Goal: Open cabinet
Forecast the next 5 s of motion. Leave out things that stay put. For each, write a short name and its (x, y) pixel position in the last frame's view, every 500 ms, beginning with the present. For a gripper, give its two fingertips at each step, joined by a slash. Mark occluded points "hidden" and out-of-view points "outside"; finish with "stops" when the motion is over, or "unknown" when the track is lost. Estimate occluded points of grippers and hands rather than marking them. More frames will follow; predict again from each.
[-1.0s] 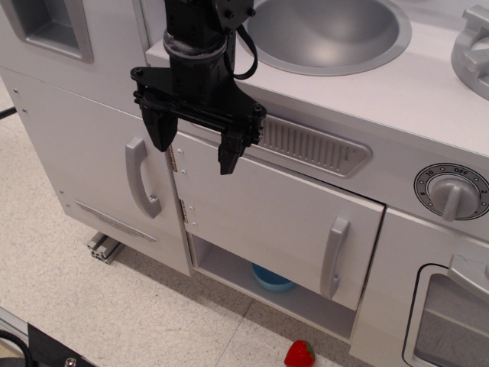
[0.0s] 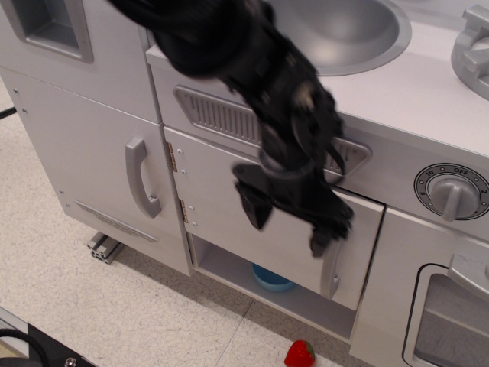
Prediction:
white cabinet door with gray handle: (271, 219) (271, 219) (271, 219) (266, 227) (254, 244) (254, 244) (254, 244) (239, 255) (212, 268) (168, 274) (125, 281)
black robot gripper: (259, 229)/(317, 256) (307, 256)/(360, 280) (317, 261)/(347, 274) (301, 271)/(323, 282) (238, 289)/(263, 304) (264, 244)/(304, 264) (290, 200)/(345, 224) (274, 234)/(327, 260) (237, 268)/(290, 294) (198, 250)/(250, 276) (159, 232)/(209, 258)

